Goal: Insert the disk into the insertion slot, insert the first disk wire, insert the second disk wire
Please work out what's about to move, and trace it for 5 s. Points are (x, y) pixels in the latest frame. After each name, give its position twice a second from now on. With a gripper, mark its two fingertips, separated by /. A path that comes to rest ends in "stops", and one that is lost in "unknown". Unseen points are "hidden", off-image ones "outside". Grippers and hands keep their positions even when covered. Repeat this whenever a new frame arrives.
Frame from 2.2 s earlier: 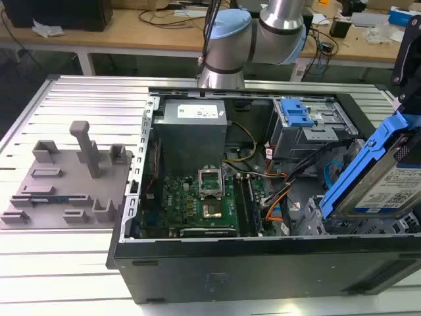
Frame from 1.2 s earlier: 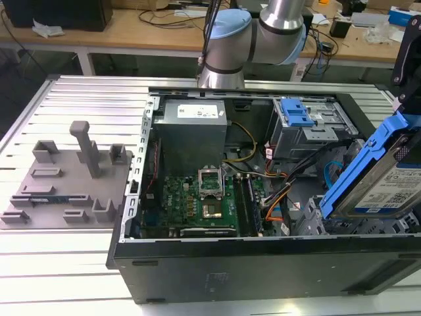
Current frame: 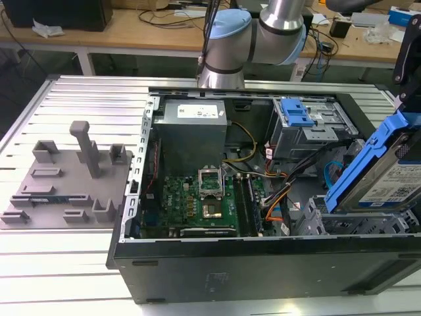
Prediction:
hard disk in blue caddy: (396, 168) (396, 165) (392, 161) (384, 155) (382, 154) (382, 155) (382, 156) (380, 159) (379, 161) (378, 164) (376, 167)
gripper: (394, 132)/(409, 152) (394, 132)/(408, 152) (391, 126)/(405, 145) (382, 119)/(395, 136) (379, 120)/(392, 137) (379, 121)/(392, 138) (379, 122)/(392, 139) (378, 125)/(390, 142) (376, 128)/(388, 145) (374, 131)/(386, 148) (373, 134)/(384, 151)

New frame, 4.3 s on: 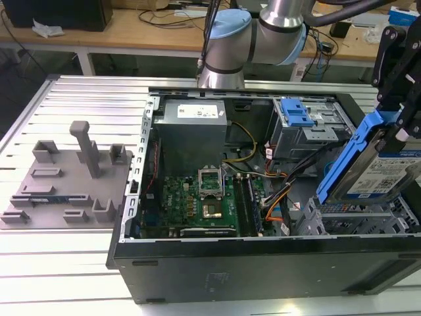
hard disk in blue caddy: (378, 163) (377, 166) (375, 169) (374, 172) (370, 177) (367, 183) (363, 188) (353, 202) (342, 219) (335, 229) (335, 229)
gripper: (375, 129)/(387, 146) (374, 133)/(385, 150) (372, 136)/(384, 153) (371, 139)/(382, 156) (368, 144)/(379, 161) (365, 149)/(375, 166) (361, 156)/(371, 174) (358, 163)/(367, 180) (353, 169)/(364, 189) stops

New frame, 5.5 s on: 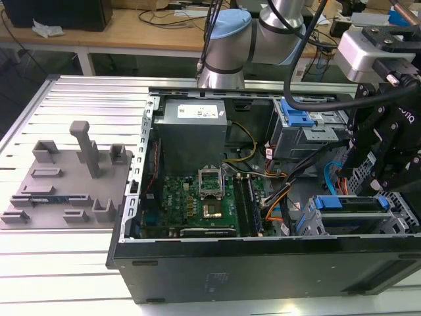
gripper: (352, 165)/(366, 191) (352, 165)/(366, 191) (351, 165)/(366, 188) (354, 162)/(370, 183) (351, 163)/(365, 183) (345, 155)/(359, 173) (338, 142)/(351, 158) (340, 136)/(352, 149) (357, 140)/(371, 153) (360, 143)/(375, 155) (354, 148)/(366, 159)

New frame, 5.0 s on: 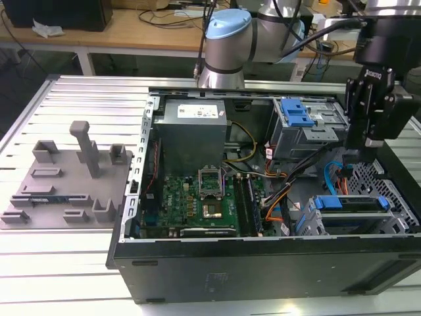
gripper: (354, 148)/(366, 159) (346, 139)/(356, 149) (345, 138)/(356, 147) (348, 141)/(359, 150) (349, 146)/(360, 154) (350, 148)/(359, 154) (350, 148)/(359, 154) (348, 154)/(356, 159) (352, 156)/(358, 160) stops

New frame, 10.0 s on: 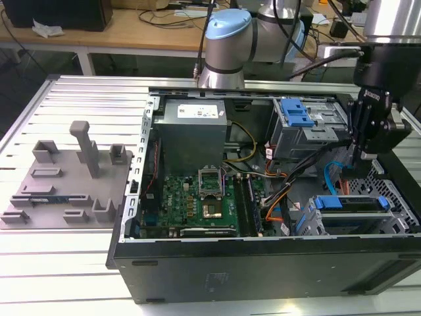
gripper: (361, 169)/(363, 172) (361, 169)/(363, 172) (360, 167)/(362, 170) (363, 170)/(365, 173) (365, 171)/(367, 174) (366, 171)/(368, 174) (365, 169)/(367, 172) (366, 169)/(368, 173) (366, 170)/(369, 173) (368, 173)/(370, 176) (371, 177)/(373, 181)

